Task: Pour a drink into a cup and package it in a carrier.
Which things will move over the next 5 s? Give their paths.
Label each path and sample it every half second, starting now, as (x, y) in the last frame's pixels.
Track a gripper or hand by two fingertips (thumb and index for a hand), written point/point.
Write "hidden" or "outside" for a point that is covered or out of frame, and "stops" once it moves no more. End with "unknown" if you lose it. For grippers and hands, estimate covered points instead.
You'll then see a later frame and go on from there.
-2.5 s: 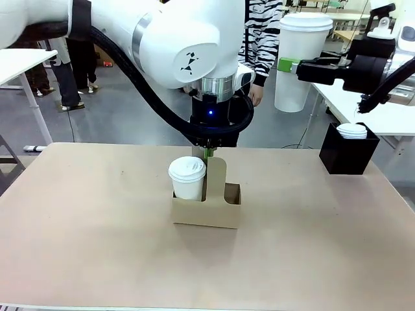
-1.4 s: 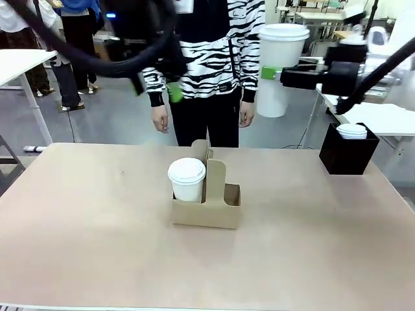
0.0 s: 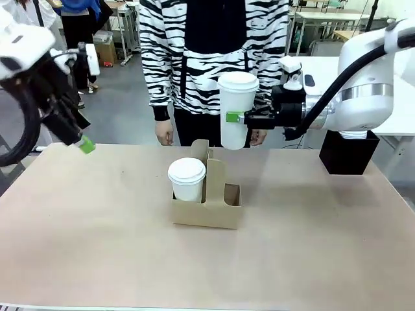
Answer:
white lidded paper cup: (236, 110) (228, 136) (228, 152) (228, 162) (228, 170) (228, 178) (229, 181) stops
hand on the left: (171, 140)/(169, 146) (192, 140)/(189, 147) (188, 143)/(184, 149) (184, 144)/(180, 150) (182, 144)/(178, 150) stops
hand on the right: (253, 139)/(252, 144) (278, 140)/(278, 147) (271, 140)/(271, 147) (265, 141)/(266, 148) (262, 143)/(263, 148) (259, 144)/(261, 149) stops
robot's left gripper: (88, 152)/(86, 127) (77, 162)/(80, 135) stops
robot's right gripper: (222, 106)/(224, 117) (213, 132)/(219, 145) (210, 148)/(219, 162) (213, 161)/(224, 174) (209, 173)/(222, 185) (211, 182)/(227, 196) (214, 178)/(232, 195) (227, 167)/(243, 185) (268, 150)/(270, 168) (325, 142)/(310, 152) (330, 140)/(311, 147)

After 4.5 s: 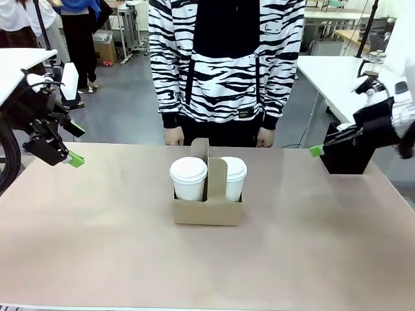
white lidded paper cup: (231, 183) (231, 183) (231, 183) (231, 183) (229, 175) (250, 127) hidden hidden hidden hidden hidden
white lidded paper cup: (189, 183) (189, 183) (189, 183) (189, 183) (189, 178) (222, 132) (283, 91) (323, 77) (356, 69) (372, 67) (375, 69)
brown cardboard cup carrier: (208, 190) (208, 190) (208, 190) (208, 190) (207, 184) (233, 137) (286, 96) (329, 81) (368, 72) (385, 69) (387, 71)
hand on the left: (182, 143)/(178, 149) (180, 143)/(177, 149) (196, 132)/(191, 138) (213, 133)/(202, 148) (216, 148)/(211, 161) (243, 102)/(240, 109) (301, 65)/(297, 71) (345, 56)/(342, 61) (385, 52)/(383, 57) (403, 50)/(401, 56) (406, 51)/(403, 56)
hand on the right: (259, 144)/(261, 149) (258, 145)/(261, 150) (258, 145)/(261, 150) (259, 143)/(261, 148) (247, 125)/(245, 130) outside outside outside outside outside outside

